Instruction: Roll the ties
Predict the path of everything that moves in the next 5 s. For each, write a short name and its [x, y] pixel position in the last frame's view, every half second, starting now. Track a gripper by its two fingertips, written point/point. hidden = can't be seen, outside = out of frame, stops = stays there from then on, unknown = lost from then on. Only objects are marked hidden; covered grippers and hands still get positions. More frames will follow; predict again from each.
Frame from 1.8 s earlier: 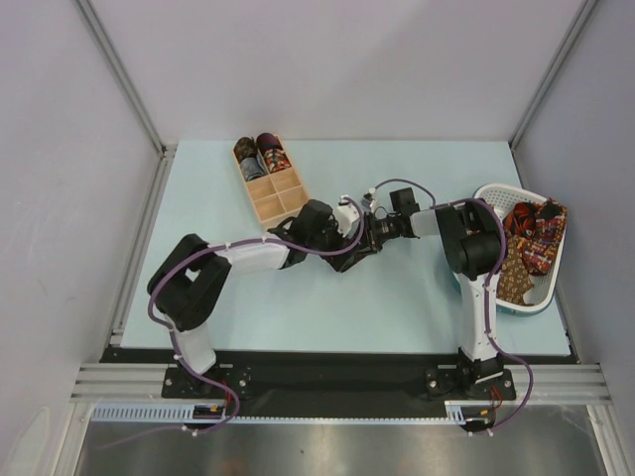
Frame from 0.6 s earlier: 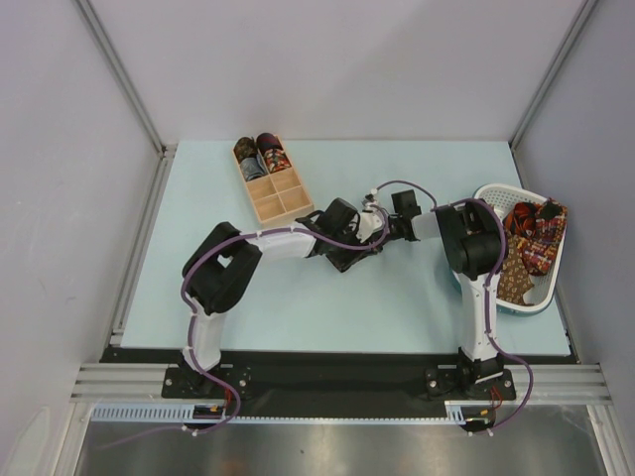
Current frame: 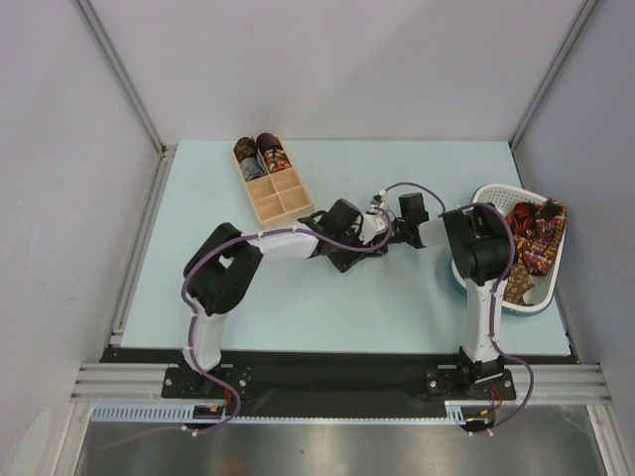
dark patterned tie: [358, 251] [360, 249] [360, 249] [360, 249] [360, 249] [360, 249] [362, 246] [360, 244] [358, 243] [359, 239] [364, 236]
robot's left gripper: [348, 251]/[355, 262] [349, 251]/[355, 261] [348, 251]/[355, 260] [349, 251]/[355, 261] [349, 251]/[355, 261] [349, 251]/[356, 261] [349, 250]/[356, 259] [346, 251]/[354, 259] [346, 251]/[355, 261] [340, 228]/[362, 248] [279, 199]/[310, 199]
robot's right gripper: [348, 252]/[352, 255] [360, 247]/[365, 250] [384, 235]/[395, 237] [381, 264]/[394, 262] [338, 301]/[351, 291] [309, 280]/[318, 268] [326, 263]/[333, 251] [342, 262]/[347, 248] stops

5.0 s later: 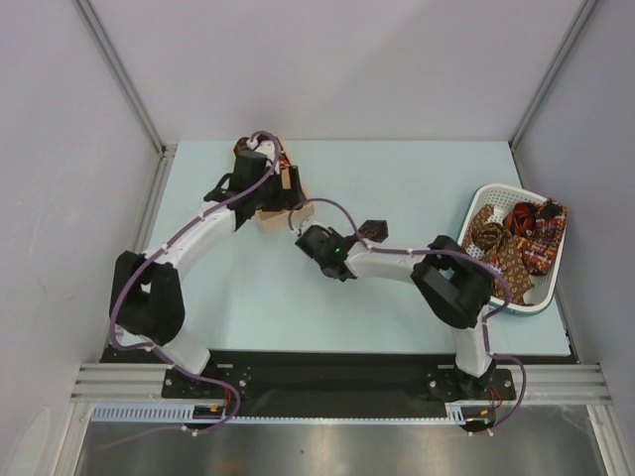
dark patterned tie: [364, 236] [363, 238] [365, 238] [370, 238] [373, 239] [371, 241] [368, 242] [365, 244] [362, 244] [359, 245] [356, 246]
robot's left gripper: [275, 201]/[306, 200] [269, 202]/[299, 198] [287, 213]/[317, 215] [337, 223]/[360, 243] [350, 223]/[368, 247] [358, 220]/[373, 245] [360, 234]/[370, 255] [349, 237]/[361, 260] [346, 235]/[361, 259] [348, 241]/[357, 256] [349, 243]/[357, 255]
robot's right gripper: [344, 258]/[350, 250] [344, 251]/[352, 246] [351, 241]/[356, 241] [360, 240]/[365, 242] [366, 239]/[371, 242] [366, 239]/[371, 242] [365, 239]/[369, 242] [354, 244]/[358, 247] [351, 247]/[355, 250] [351, 247]/[354, 250] [360, 243]/[366, 248]

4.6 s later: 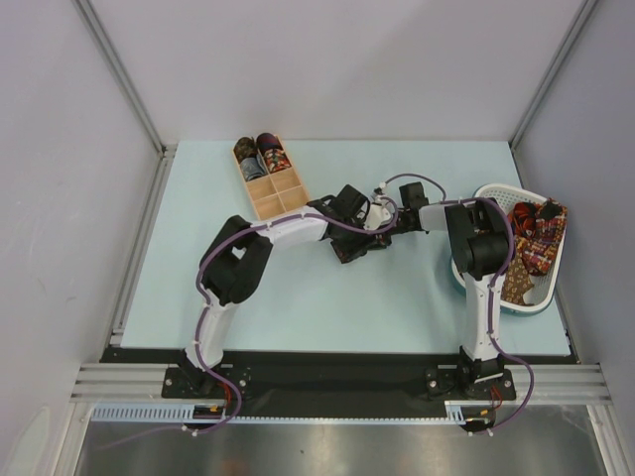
dark patterned tie: [359, 245] [355, 246] [351, 247] [348, 248] [344, 251] [336, 258] [330, 263] stops
robot's left gripper: [349, 242]/[357, 256] [349, 243]/[357, 255] [348, 244]/[356, 254] [346, 247]/[355, 256] [344, 255]/[352, 264] [341, 259]/[349, 268] [339, 261]/[348, 269] [337, 263]/[346, 271] [337, 262]/[349, 273] [340, 252]/[360, 271] [345, 253]/[358, 268]
robot's right gripper: [350, 247]/[355, 250] [364, 242]/[371, 248] [385, 246]/[394, 251] [367, 277]/[378, 274] [326, 294]/[340, 280] [326, 275]/[335, 261] [331, 271]/[337, 256] [337, 268]/[339, 255] [341, 266]/[342, 258] [346, 264]/[347, 256] [346, 264]/[347, 257]

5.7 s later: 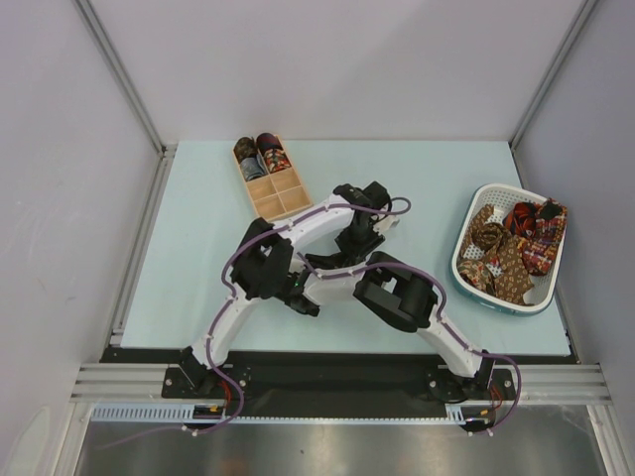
dark patterned tie: [332, 260] [335, 257] [340, 254] hidden hidden hidden [375, 257] [374, 240] [369, 244] [360, 247] [351, 245]
wooden compartment box with rolled ties: [273, 185] [273, 185] [273, 185] [273, 185] [276, 188] [281, 192] [288, 200] [311, 227] [323, 239] [326, 238] [321, 233]
robot's left gripper: [347, 258]/[355, 267] [337, 250]/[356, 269] [293, 185]/[326, 193] [242, 196]/[273, 185] [248, 212]/[275, 202] [257, 210]/[264, 208] [268, 226]/[268, 226] [286, 253]/[286, 253] [295, 265]/[302, 264] [295, 252]/[310, 250] [292, 251]/[306, 249]
robot's right gripper: [346, 265]/[348, 256] [346, 266]/[349, 257] [347, 264]/[354, 255] [360, 261]/[370, 255] [368, 259]/[379, 255] [369, 261]/[380, 258] [374, 255]/[385, 252] [372, 231]/[384, 229] [362, 241]/[374, 239] [352, 242]/[364, 239] [341, 238]/[352, 235]

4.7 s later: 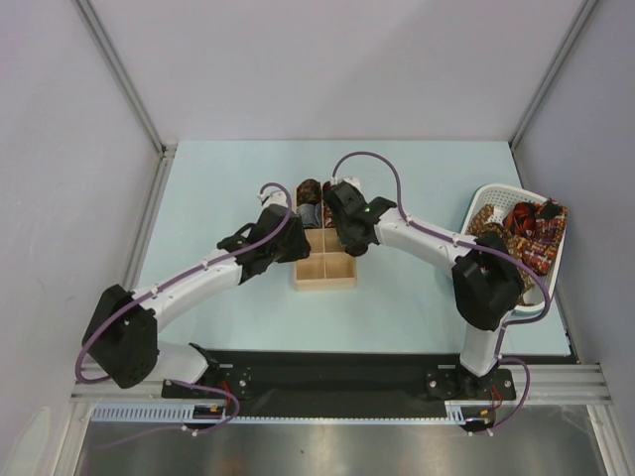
dark patterned tie: [355, 246] [348, 244] [348, 242] [346, 240] [340, 241] [337, 242] [339, 245] [341, 246] [343, 237] [314, 201] [298, 184]
wooden compartment box with rolled ties: [324, 237] [318, 231] [318, 230] [318, 232] [320, 235] [322, 238] [324, 241] [327, 241] [329, 234] [302, 204] [287, 190]
robot's left gripper: [294, 249]/[309, 247] [283, 258]/[298, 256] [284, 258]/[290, 257] [291, 263]/[292, 263] [294, 266]/[296, 266] [297, 272]/[298, 272] [299, 273]/[300, 273] [301, 273]/[302, 273] [305, 268]/[306, 267] [284, 232]/[285, 231] [265, 209]/[279, 204]
robot's right gripper: [347, 240]/[358, 237] [340, 238]/[351, 235] [339, 237]/[350, 234] [338, 235]/[349, 232] [334, 235]/[345, 232] [333, 250]/[344, 248] [334, 248]/[346, 247] [329, 245]/[351, 245] [334, 231]/[365, 230] [371, 234]/[401, 235] [376, 254]/[406, 252]

